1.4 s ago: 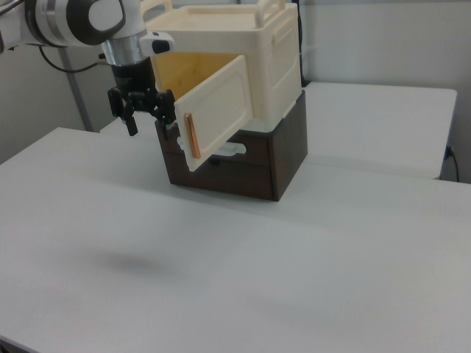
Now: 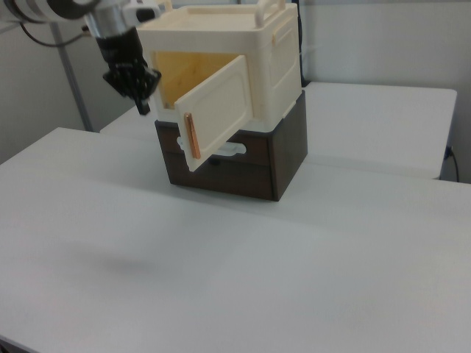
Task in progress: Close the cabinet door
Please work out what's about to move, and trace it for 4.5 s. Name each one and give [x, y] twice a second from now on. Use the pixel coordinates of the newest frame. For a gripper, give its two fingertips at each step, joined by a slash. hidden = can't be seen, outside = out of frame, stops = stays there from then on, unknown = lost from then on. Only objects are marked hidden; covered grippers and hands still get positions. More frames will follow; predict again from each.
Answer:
cream cabinet door with copper handle: [215, 111] [215, 111] [215, 111] [212, 105] [208, 95] [203, 84] stops
gripper: [147, 114]/[147, 114] [166, 72]/[166, 72] [221, 76]/[221, 76] [211, 102]/[211, 102] [187, 93]/[187, 92] [194, 70]/[194, 70] [199, 79]/[198, 79] [180, 113]/[179, 113] [153, 136]/[152, 136] [166, 140]/[143, 138]

